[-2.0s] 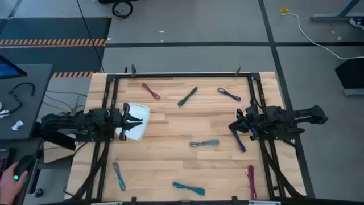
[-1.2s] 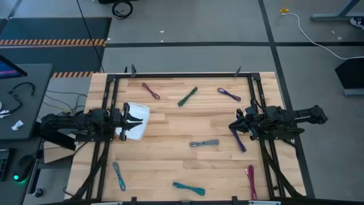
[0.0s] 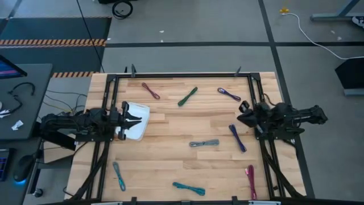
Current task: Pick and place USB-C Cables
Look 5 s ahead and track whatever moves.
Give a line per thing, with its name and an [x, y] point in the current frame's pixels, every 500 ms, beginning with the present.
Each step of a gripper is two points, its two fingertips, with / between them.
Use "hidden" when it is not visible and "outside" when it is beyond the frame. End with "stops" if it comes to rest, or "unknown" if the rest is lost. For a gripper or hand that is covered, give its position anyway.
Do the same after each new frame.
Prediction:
gray coiled cable: [204, 143] [204, 143] [204, 143] [204, 143] [199, 134] [180, 125] [155, 121] [142, 121] [138, 123] [135, 125] [135, 125]
robot's left gripper: [142, 119]/[142, 121] [141, 118]/[141, 121] [141, 118]/[141, 120] [140, 117]/[140, 119] [140, 115]/[140, 117] [149, 110]/[150, 113] [149, 104]/[150, 110] [149, 103]/[150, 110] [149, 103]/[150, 110] [148, 103]/[149, 109] [142, 97]/[143, 103]
robot's right gripper: [238, 118]/[237, 117] [219, 124]/[219, 123] [210, 143]/[208, 137] [209, 145]/[207, 139] [204, 138]/[203, 138] [182, 119]/[182, 118] [156, 116]/[156, 116] [138, 122]/[137, 121] [137, 124]/[136, 123] [137, 121]/[134, 116] [160, 139]/[157, 133]

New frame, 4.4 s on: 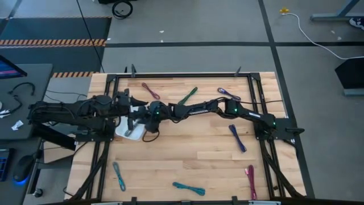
dark red coiled cable: [151, 91] [151, 91] [151, 91] [151, 91] hidden [151, 91] [151, 91] [149, 96] [141, 108] [133, 120] [132, 123]
robot's left gripper: [149, 103]/[150, 110] [142, 97]/[143, 103] [143, 98]/[145, 104] [156, 92]/[160, 96] [153, 90]/[158, 93] [146, 89]/[155, 90] [148, 90]/[155, 90] [153, 87]/[154, 87] [154, 90]/[154, 91] [134, 115]/[135, 116] [132, 117]/[133, 118]
robot's right gripper: [137, 122]/[134, 118] [153, 137]/[149, 131] [193, 133]/[193, 129] [208, 128]/[209, 126] [203, 126]/[205, 123] [203, 136]/[204, 133] [206, 139]/[207, 136] [207, 138]/[208, 135] [205, 126]/[206, 123] [203, 118]/[205, 115] [202, 121]/[203, 118]

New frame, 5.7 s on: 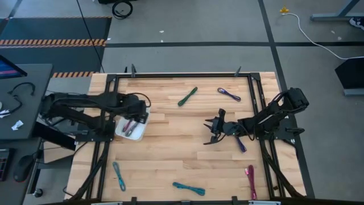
teal coiled cable: [119, 177] [119, 177] [119, 177] [119, 177] [119, 177] hidden hidden hidden [142, 128] stops
robot's left gripper: [134, 114]/[140, 117] [133, 158]/[138, 158] [118, 174]/[127, 175] [116, 176]/[126, 177] [117, 176]/[124, 177] [125, 174]/[125, 175] [146, 137]/[147, 137] [139, 116]/[140, 117] [141, 129]/[142, 129] [135, 124]/[141, 128] [160, 112]/[165, 119]
robot's right gripper: [204, 124]/[205, 121] [204, 122]/[205, 119] [203, 123]/[204, 120] [203, 124]/[204, 121] [202, 126]/[203, 122] [202, 126]/[203, 123] [203, 123]/[204, 120] [203, 127]/[204, 124] [203, 128]/[204, 124] [203, 128]/[204, 124] [208, 131]/[208, 128]

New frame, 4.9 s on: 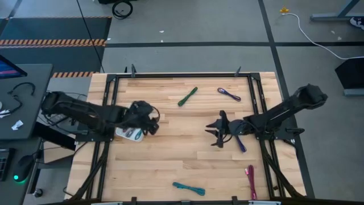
dark purple coiled cable: [238, 138] [238, 138] [236, 139] [232, 138] [220, 133] [207, 128] [200, 125] [197, 123] [195, 122] hidden hidden
robot's left gripper: [154, 111]/[159, 117] [171, 117]/[175, 124] [177, 122]/[180, 128] [179, 117]/[182, 123] [180, 116]/[183, 121] [183, 122]/[185, 128] [191, 115]/[193, 127] [196, 114]/[197, 125] [200, 120]/[201, 123] [181, 115]/[182, 117] [144, 106]/[145, 107]
robot's right gripper: [205, 130]/[206, 127] [232, 135]/[233, 132] [239, 139]/[243, 134] [233, 138]/[238, 134] [231, 144]/[234, 140] [201, 135]/[201, 134] [197, 125]/[196, 124] [193, 124]/[193, 123] [193, 125]/[193, 123] [194, 121]/[194, 114] [194, 121]/[194, 115]

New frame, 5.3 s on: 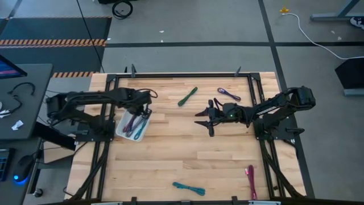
magenta coiled cable: [251, 182] [251, 182] [251, 182] [251, 182] [251, 182] [251, 182] [249, 184] [229, 175] [206, 156] [195, 135] [193, 126]
robot's left gripper: [139, 111]/[140, 111] [135, 112]/[139, 114] [140, 105]/[145, 109] [170, 119]/[174, 124] [179, 132]/[182, 138] [180, 134]/[182, 140] [179, 134]/[182, 140] [179, 135]/[182, 141] [180, 137]/[182, 142] [189, 134]/[190, 143] [194, 119]/[197, 133]
robot's right gripper: [194, 122]/[195, 116] [195, 123]/[195, 117] [199, 126]/[199, 121] [223, 149]/[224, 145] [250, 179]/[252, 177] [247, 184]/[252, 179] [254, 184]/[259, 179] [231, 175]/[232, 174] [212, 152]/[212, 152] [195, 133]/[195, 132] [192, 124]/[192, 123]

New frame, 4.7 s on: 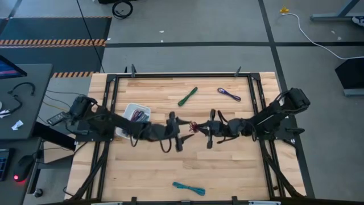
magenta coiled cable: [194, 127] [193, 125] [193, 128] [171, 119] [135, 120] [128, 121] stops
robot's left gripper: [191, 123]/[194, 134] [195, 120]/[197, 132] [196, 123]/[196, 125] [180, 118]/[181, 119] [132, 110]/[133, 111] [131, 110]/[132, 111] [129, 113]/[132, 116] [149, 106]/[155, 112] [179, 162]/[178, 171] [186, 182]/[184, 194] [182, 181]/[181, 185]
robot's right gripper: [193, 127]/[193, 127] [192, 125]/[192, 124] [192, 128]/[192, 127] [193, 121]/[195, 116] [194, 121]/[195, 116] [194, 123]/[195, 118] [194, 124]/[195, 120] [196, 131]/[197, 126] [206, 148]/[207, 143] [213, 155]/[213, 150] [215, 153]/[215, 148]

